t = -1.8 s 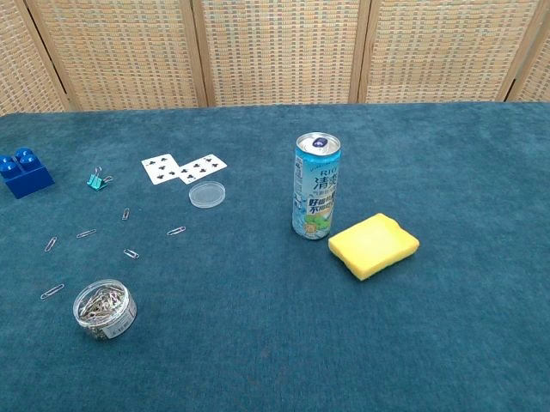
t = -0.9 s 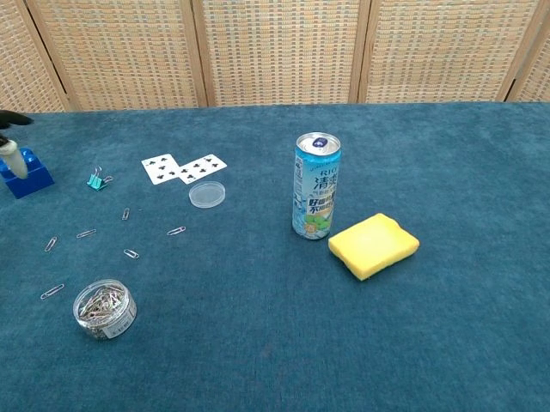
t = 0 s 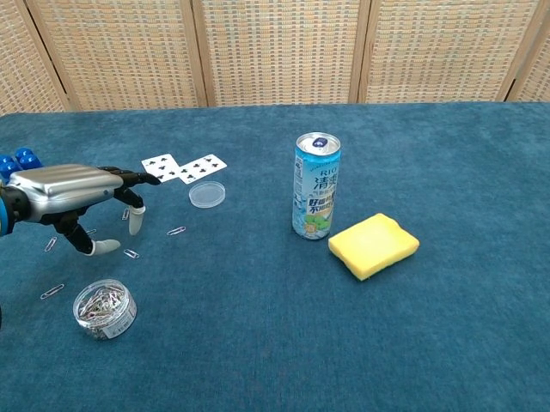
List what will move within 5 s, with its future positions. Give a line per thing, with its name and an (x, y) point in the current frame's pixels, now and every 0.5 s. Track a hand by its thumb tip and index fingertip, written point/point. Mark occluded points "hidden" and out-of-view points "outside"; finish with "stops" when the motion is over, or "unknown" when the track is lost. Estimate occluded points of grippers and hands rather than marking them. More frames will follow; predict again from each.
silver paper clip: (131, 253) (131, 253) (132, 253) (126, 243) (117, 227) (93, 240) (85, 275) (87, 299) (97, 304) stops
five-fingered robot hand: (119, 244)/(133, 234) (125, 255)/(137, 248) (131, 256)/(137, 251) (126, 245)/(130, 242) (119, 231)/(120, 228) (95, 245)/(98, 241) (87, 280)/(90, 277) (81, 294)/(106, 269) (52, 276)/(97, 231) (16, 260)/(38, 238) (35, 247)/(51, 231)

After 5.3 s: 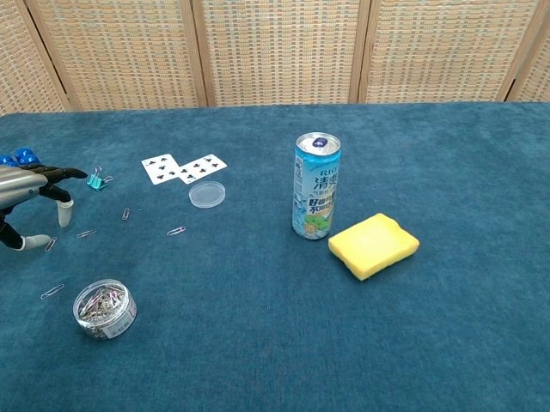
silver paper clip: (51, 244) (51, 244) (51, 244) (51, 244) (48, 245) (41, 246) (41, 246) (41, 246) (42, 247) (41, 248) (32, 247)
silver paper clip: (86, 233) (86, 233) (86, 233) (83, 234) (76, 235) stops
five-fingered robot hand: (49, 239)/(64, 226) (36, 246)/(49, 234) (50, 248)/(62, 236) (62, 246)/(74, 237) (46, 244)/(59, 241) (19, 244)/(35, 238) (17, 247)/(34, 231) (28, 249)/(40, 237) (39, 250)/(48, 241) (42, 252)/(48, 247) (42, 250)/(41, 247)

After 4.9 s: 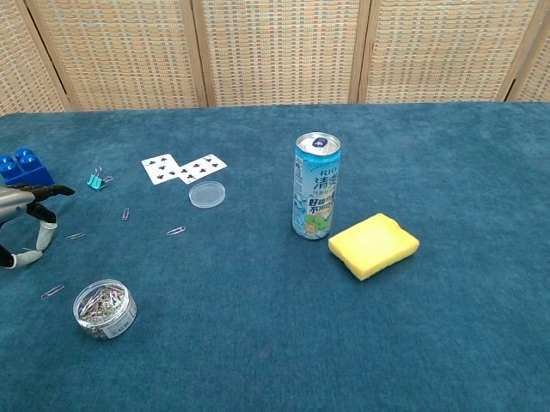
silver paper clip: (31, 251) (35, 234) (62, 248) (74, 286) (82, 291) (92, 298) (96, 301) stops
five-fingered robot hand: (41, 253)/(40, 250) (46, 238)/(45, 234) (72, 253)/(73, 249) (83, 292)/(85, 287) (85, 280)/(91, 277) (76, 238)/(97, 239) (48, 209)/(77, 222) (45, 210)/(71, 227) (55, 216)/(79, 232) (49, 221)/(74, 238) (49, 230)/(66, 226)

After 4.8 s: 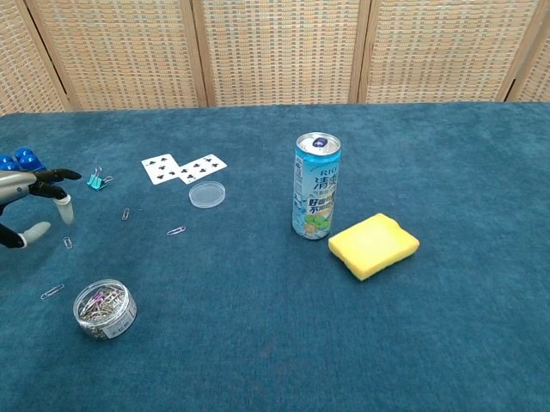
silver paper clip: (68, 243) (68, 243) (68, 243) (68, 243) (68, 243) (68, 243) (67, 242) (67, 232) (75, 221) (86, 264) (85, 288)
five-fingered robot hand: (49, 224)/(69, 223) (48, 243)/(60, 232) (59, 247)/(69, 236) (66, 248)/(75, 239) (68, 247)/(74, 241) (67, 246)/(73, 241) (68, 245)/(72, 241) (69, 235)/(72, 232) (76, 224)/(80, 221) (85, 268)/(92, 264) (84, 293)/(92, 288)

